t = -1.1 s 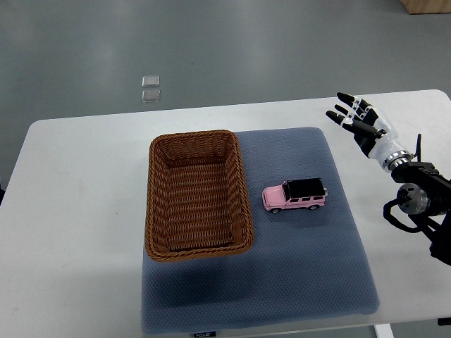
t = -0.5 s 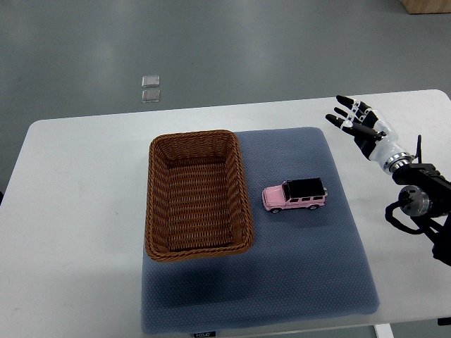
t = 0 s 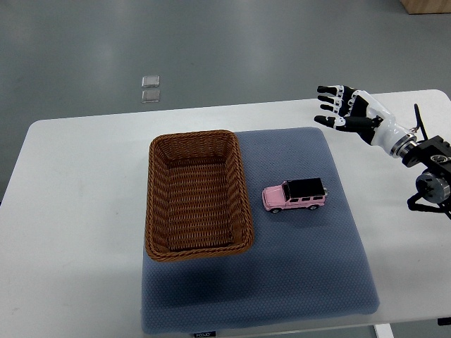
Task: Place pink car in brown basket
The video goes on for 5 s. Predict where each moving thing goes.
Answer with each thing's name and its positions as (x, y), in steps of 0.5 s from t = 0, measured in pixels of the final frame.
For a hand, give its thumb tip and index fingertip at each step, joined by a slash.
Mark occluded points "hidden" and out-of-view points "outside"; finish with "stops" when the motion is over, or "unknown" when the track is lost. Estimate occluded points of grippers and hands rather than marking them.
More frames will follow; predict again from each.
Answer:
pink toy car with black roof: (295, 195) (295, 195) (295, 195) (295, 196) (295, 198) (296, 192) (286, 159) (227, 161) (191, 184) (197, 189) (196, 189)
white and black robot hand: (315, 119)/(319, 89) (317, 155)/(305, 120) (319, 191)/(291, 152) (315, 204)/(287, 170) (309, 205)/(289, 181) (306, 197)/(288, 181) (296, 163)/(280, 147) (238, 164)/(220, 144) (202, 185)/(182, 166) (225, 176)/(187, 134) (277, 77)/(285, 47)

